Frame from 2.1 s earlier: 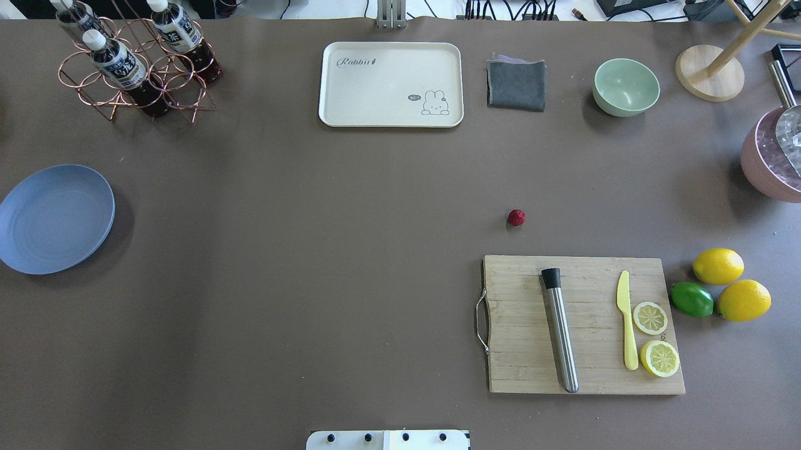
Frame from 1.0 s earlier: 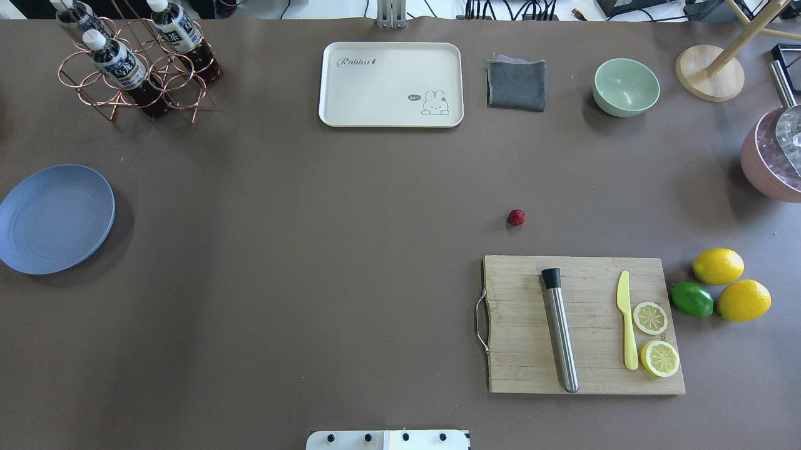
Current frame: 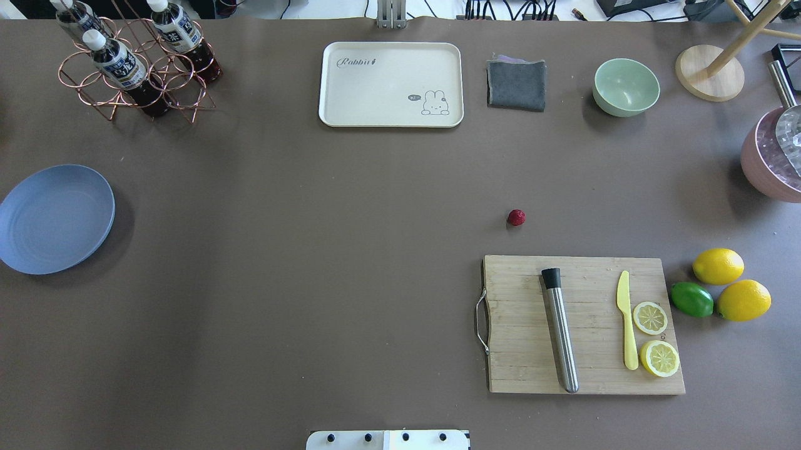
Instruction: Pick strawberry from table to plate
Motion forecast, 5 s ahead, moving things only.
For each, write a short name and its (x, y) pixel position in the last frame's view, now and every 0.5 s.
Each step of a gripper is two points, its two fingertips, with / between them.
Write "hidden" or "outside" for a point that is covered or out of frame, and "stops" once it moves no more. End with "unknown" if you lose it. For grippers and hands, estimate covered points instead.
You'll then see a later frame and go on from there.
blue plate: (56, 219) (56, 219) (56, 219) (56, 219) (56, 219) (56, 219) (56, 219) (63, 218) (72, 216) (103, 206) (195, 173)
robot's left gripper: outside outside outside outside outside outside/(21, 202) outside/(27, 207) outside/(26, 210) (8, 209)/(19, 210) (42, 209)/(44, 208) (128, 175)/(130, 175)

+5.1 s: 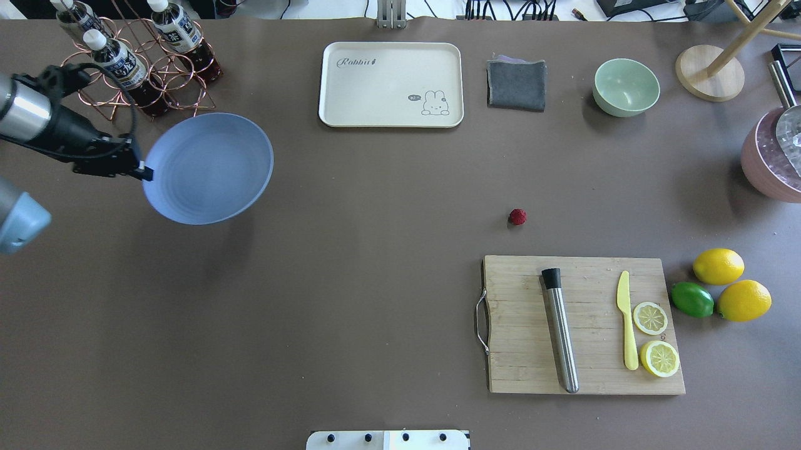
blue plate: (208, 169) (337, 200) (397, 240) (402, 251) (397, 251) stops
red strawberry: (517, 217) (517, 217) (517, 217) (517, 217) (517, 217) (517, 217) (517, 217) (517, 217) (517, 217) (512, 216) (475, 209)
robot's left gripper: (149, 178)/(150, 177) (291, 219)/(293, 219) (341, 255)/(343, 255) (343, 261)/(345, 261) (337, 260)/(339, 260) (318, 246)/(343, 238) (273, 213)/(304, 204) (258, 205)/(289, 196) stops
robot's right gripper: outside (791, 172)/outside (729, 166)/(776, 166) (687, 166)/(734, 165) (658, 167)/(706, 166) (624, 170)/(673, 170) (543, 198)/(589, 200) (506, 215)/(549, 216) (499, 216)/(535, 217) (506, 217)/(520, 217) (476, 203)/(490, 203)

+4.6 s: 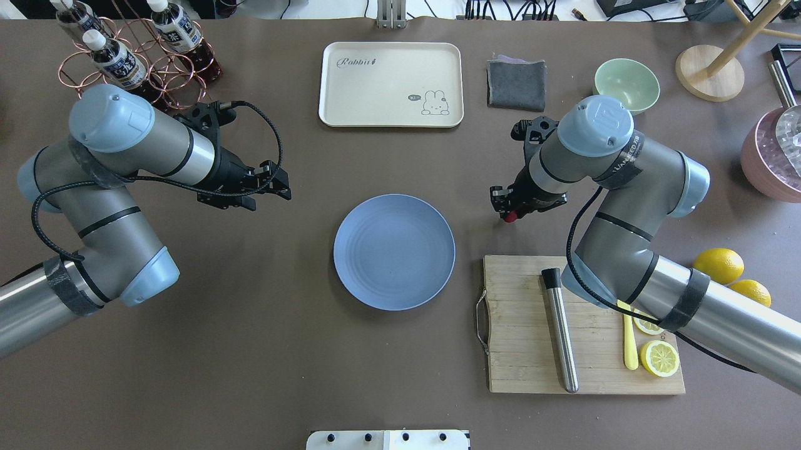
red strawberry: (509, 215) (460, 207) (406, 237) (394, 250) stops
robot's left gripper: (256, 205)/(288, 196) (247, 201)/(279, 192) (214, 182)/(247, 174) (200, 181)/(232, 173) (196, 183)/(229, 175) (196, 181)/(229, 174) (152, 151)/(186, 145) (27, 125)/(66, 128) outside outside outside
robot's right gripper: (502, 214)/(516, 214) (455, 205)/(470, 206) (399, 235)/(415, 237) (388, 250)/(402, 252) (386, 248)/(406, 250) (389, 223)/(434, 230) (522, 170)/(570, 180) (698, 143)/(747, 140) outside outside outside

